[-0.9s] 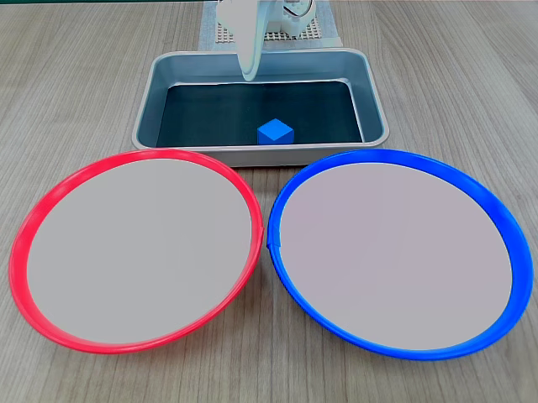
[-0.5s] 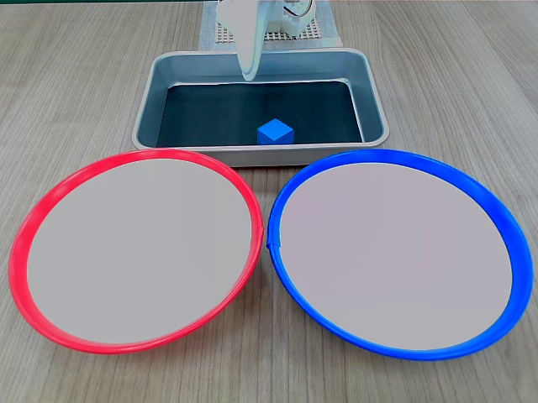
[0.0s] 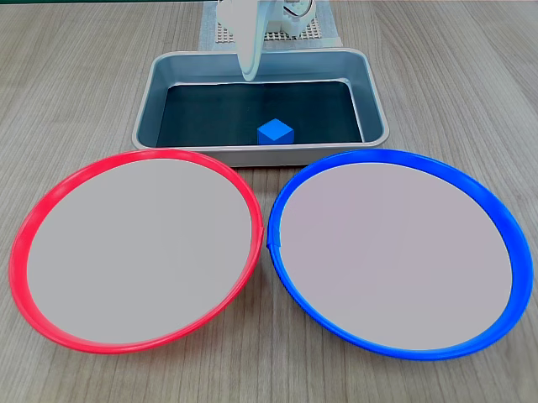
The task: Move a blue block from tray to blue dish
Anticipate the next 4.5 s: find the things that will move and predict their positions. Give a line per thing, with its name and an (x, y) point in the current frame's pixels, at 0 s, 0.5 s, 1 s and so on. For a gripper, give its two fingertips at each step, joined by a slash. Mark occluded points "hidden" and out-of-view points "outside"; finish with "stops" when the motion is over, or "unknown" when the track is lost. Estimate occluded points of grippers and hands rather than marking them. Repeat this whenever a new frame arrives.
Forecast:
blue block: (276, 134) (276, 134) (274, 134) (281, 118) (342, 98) (415, 304) (413, 277) (411, 249) stops
white robot gripper: (250, 78)/(248, 79) (251, 65)/(253, 65) (254, 108)/(286, 118) (266, 125)/(292, 133) (318, 95)/(351, 105) (360, 243)/(407, 275) (302, 161)/(324, 174) (245, 79)/(241, 74) stops

